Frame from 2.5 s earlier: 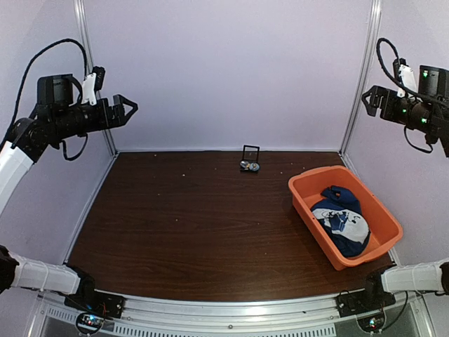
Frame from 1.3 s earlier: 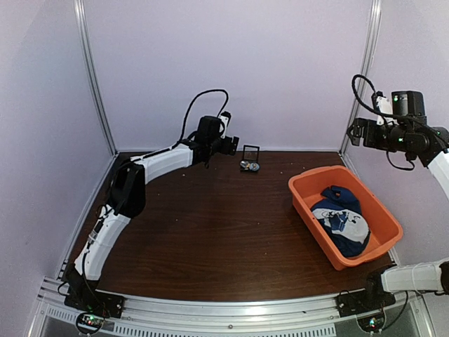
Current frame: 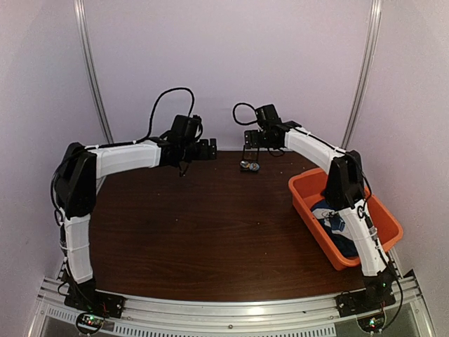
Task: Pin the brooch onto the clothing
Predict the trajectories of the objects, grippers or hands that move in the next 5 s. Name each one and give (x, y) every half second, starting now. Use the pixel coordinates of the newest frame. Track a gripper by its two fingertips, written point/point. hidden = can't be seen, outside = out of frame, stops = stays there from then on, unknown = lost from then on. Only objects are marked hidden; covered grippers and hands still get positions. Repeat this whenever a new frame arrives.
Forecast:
robot's left gripper: (191, 149)/(216, 148) (156, 147)/(183, 145) (140, 152)/(167, 149) (134, 148)/(162, 145) (130, 151)/(159, 149) (128, 152)/(157, 150) (127, 153)/(155, 151) (127, 153)/(155, 151) (125, 153)/(154, 152) (121, 152)/(150, 151) (117, 151)/(146, 150)
robot's right gripper: (249, 140)/(271, 140) (242, 140)/(263, 144) (246, 142)/(267, 147) (245, 147)/(265, 152) (236, 150)/(256, 156) (224, 154)/(244, 159) (216, 158)/(236, 163) (243, 145)/(262, 153) (241, 154)/(260, 161) (235, 161)/(254, 168) (231, 161)/(250, 167)

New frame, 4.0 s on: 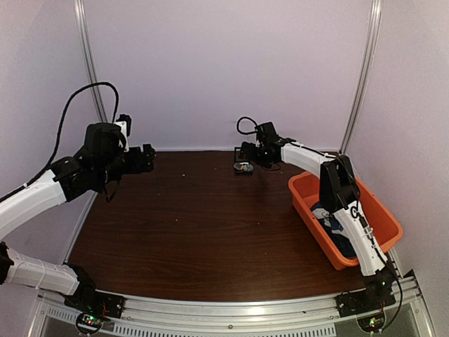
open black display box: (243, 161) (242, 161) (241, 161) (240, 160) (239, 160) (225, 161) (224, 161) stops
round blue and orange brooch: (239, 166) (237, 166) (236, 166) (235, 166) (234, 165) hidden hidden (218, 164) stops
round light blue brooch: (248, 168) (247, 168) (245, 168) (243, 167) (242, 167) (225, 168) (224, 168) stops
robot's left gripper: (125, 153)/(153, 152) (120, 152)/(149, 150) (117, 151)/(146, 150) (117, 152)/(146, 151) (115, 155)/(144, 153) (116, 158)/(145, 157) (117, 159)/(146, 158) stops
robot's right gripper: (241, 154)/(260, 161) (235, 162)/(254, 168) (231, 161)/(250, 167) (233, 160)/(252, 166) (229, 158)/(248, 165) (215, 163)/(234, 169) (225, 162)/(243, 168) (224, 155)/(241, 164) (217, 152)/(233, 162) (210, 155)/(225, 164) (210, 156)/(226, 165)

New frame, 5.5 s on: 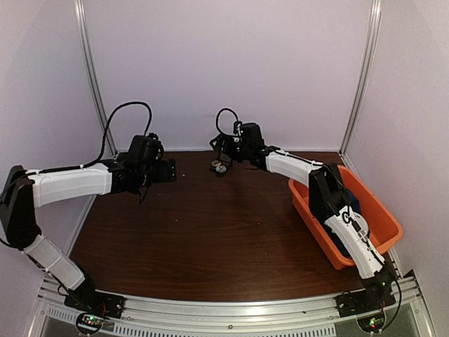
robot's left gripper: (146, 168)/(173, 167) (181, 164)/(201, 158) (197, 169)/(212, 160) (196, 165)/(210, 161) (200, 167)/(211, 165) (201, 168)/(211, 165) (202, 169)/(214, 167) (202, 170)/(212, 168) (201, 169)/(210, 168) stops
robot's right gripper: (212, 143)/(229, 151) (223, 138)/(241, 145) (228, 143)/(245, 152) (227, 149)/(244, 157) (228, 151)/(245, 159) (228, 152)/(245, 159) (228, 148)/(245, 155) stops

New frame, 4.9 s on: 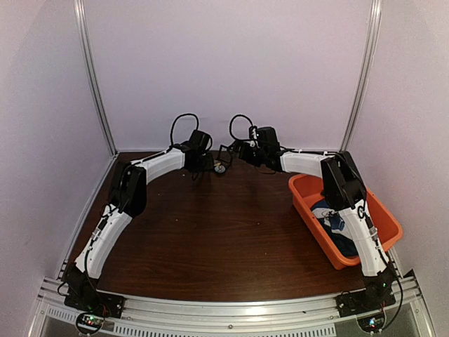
open black display box: (222, 160) (218, 160) (211, 161) (203, 167) (196, 174) (188, 182) (180, 189) stops
round blue and orange brooch: (216, 164) (213, 164) (207, 166) (199, 171) (191, 179) (183, 186) (174, 194) (171, 196) stops
round light blue brooch: (220, 169) (218, 169) (213, 171) (207, 176) (199, 184) (192, 191) (183, 200) stops
robot's left gripper: (204, 167)/(208, 166) (201, 168)/(205, 168) (197, 171)/(200, 171) (189, 177)/(193, 176) (184, 181)/(188, 181) (174, 191)/(178, 190) (164, 200)/(168, 200) (158, 197)/(167, 196) (157, 178)/(175, 175) (147, 167)/(174, 163) (139, 166)/(167, 161)
robot's right gripper: (229, 148)/(247, 156) (230, 141)/(247, 149) (230, 142)/(247, 149) (231, 145)/(248, 152) (231, 146)/(250, 152) (232, 158)/(253, 163) (237, 165)/(260, 168) (235, 173)/(258, 174) (240, 166)/(265, 165) (248, 167)/(273, 165) (250, 170)/(275, 167)

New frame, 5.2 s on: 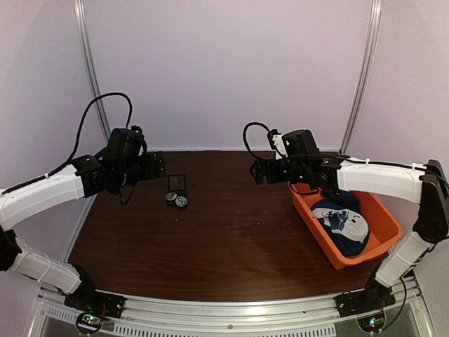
robot's left gripper: (136, 166)/(164, 161) (132, 163)/(160, 159) (126, 160)/(154, 156) (119, 153)/(148, 148) (125, 172)/(152, 181) (109, 175)/(133, 181) (108, 187)/(132, 193) (105, 179)/(129, 183) stops
robot's right gripper: (250, 170)/(275, 167) (250, 171)/(275, 168) (251, 171)/(276, 167) (252, 172)/(277, 169) (253, 172)/(277, 168) (261, 163)/(285, 160) (272, 163)/(296, 159) (276, 160)/(301, 156) (277, 162)/(301, 158) (279, 162)/(304, 158) (291, 154)/(317, 153)

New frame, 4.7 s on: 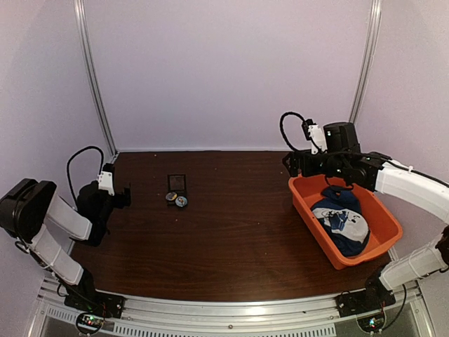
robot's left gripper: (105, 179)/(129, 183) (105, 179)/(129, 183) (105, 179)/(129, 183) (105, 179)/(129, 183) (104, 149)/(128, 149) (113, 160)/(133, 154) (119, 172)/(138, 164) (124, 174)/(142, 166) (169, 133)/(191, 137) (200, 157)/(219, 166) (202, 180)/(222, 189)
robot's right gripper: (284, 160)/(309, 157) (295, 150)/(321, 150) (297, 150)/(324, 150) (298, 153)/(325, 152) (300, 153)/(327, 152) (305, 155)/(332, 154) (310, 164)/(336, 165) (308, 170)/(334, 171) (310, 176)/(337, 175) (314, 170)/(340, 169) (312, 179)/(337, 177)

